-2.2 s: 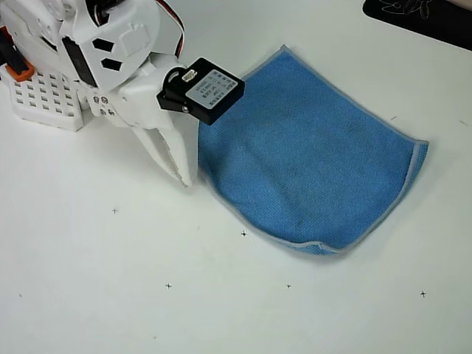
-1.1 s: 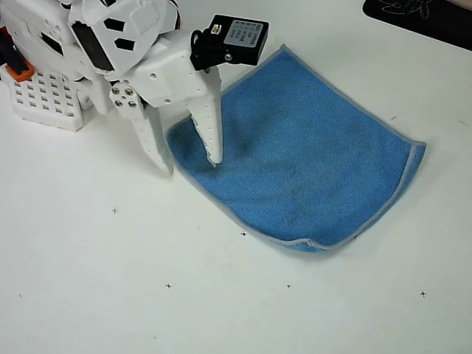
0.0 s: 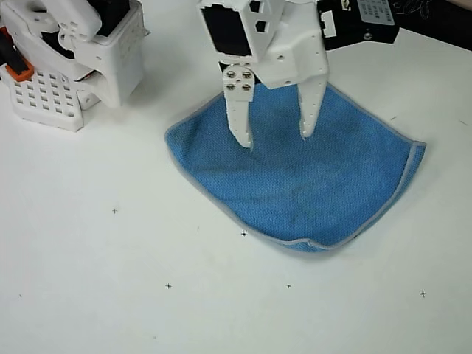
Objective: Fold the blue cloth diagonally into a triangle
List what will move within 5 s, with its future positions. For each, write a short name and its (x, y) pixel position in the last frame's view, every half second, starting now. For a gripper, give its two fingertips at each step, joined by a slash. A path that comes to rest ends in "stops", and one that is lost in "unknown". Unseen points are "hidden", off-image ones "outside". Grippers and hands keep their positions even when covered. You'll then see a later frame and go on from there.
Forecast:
gripper: (310, 139)/(260, 147) (360, 143)/(308, 150) (382, 138)/(331, 146) (417, 142)/(367, 152) (447, 137)/(397, 150) (447, 137)/(397, 149) (442, 141)/(393, 151) (441, 143)/(396, 150) (404, 149)/(403, 149) (406, 146)/(405, 146) (400, 132)/(399, 132)

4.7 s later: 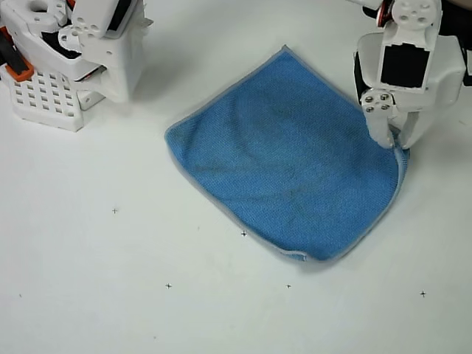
blue cloth: (291, 155) (287, 155) (279, 157) (269, 157) (263, 157) stops
gripper: (402, 145)/(401, 145) (388, 126)/(387, 126) (330, 128)/(329, 128) (288, 124)/(287, 124) (264, 117)/(263, 117) (252, 126)/(251, 126) (239, 130)/(238, 129) (229, 132)/(228, 132) (227, 132)/(226, 132) (225, 135)/(217, 134) (226, 136)/(196, 135)

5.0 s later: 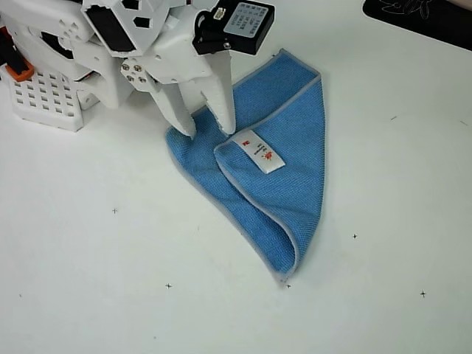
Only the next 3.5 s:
gripper: (226, 136)/(196, 135) (224, 138)/(194, 136) (223, 144)/(193, 141) (223, 144)/(193, 141) (223, 145)/(192, 144) (224, 145)/(193, 145) (228, 141)/(196, 143) (228, 141)/(196, 143)

